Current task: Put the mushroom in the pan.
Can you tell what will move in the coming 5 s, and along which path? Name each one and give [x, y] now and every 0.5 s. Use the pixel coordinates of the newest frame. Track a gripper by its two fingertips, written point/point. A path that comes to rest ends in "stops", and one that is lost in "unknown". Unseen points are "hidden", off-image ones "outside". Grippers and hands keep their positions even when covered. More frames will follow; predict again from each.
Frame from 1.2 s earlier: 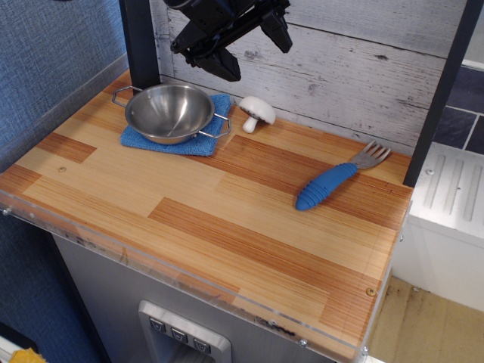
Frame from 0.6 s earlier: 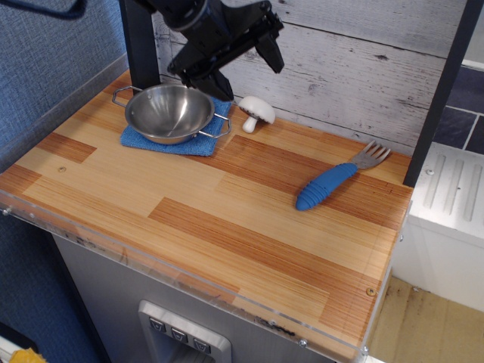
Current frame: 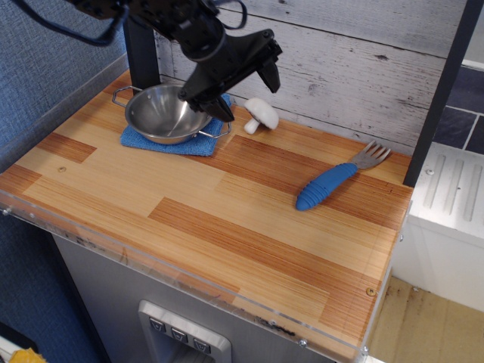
white toy mushroom: [260, 115] [259, 114] [261, 115] [263, 116] [262, 115] [271, 102] [252, 77] [205, 75] [163, 90] [152, 104] [160, 113]
black robot gripper: [229, 119]/[275, 91] [244, 126]/[286, 97] [254, 132]/[289, 107] [258, 132]/[283, 116] [261, 127]/[282, 114] [269, 116]/[292, 101] [248, 93]/[273, 76] [202, 92]/[227, 74] [161, 105]/[185, 88] [150, 119]/[173, 102] [157, 127]/[179, 112]

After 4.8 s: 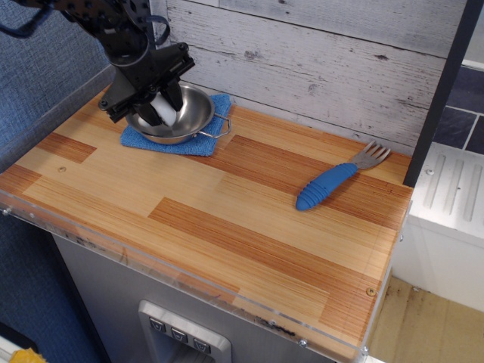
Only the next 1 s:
white toy mushroom: [159, 110] [158, 119] [158, 124]
black robot gripper: [157, 125]/[178, 109] [156, 135]/[185, 111] [154, 133]/[192, 101]

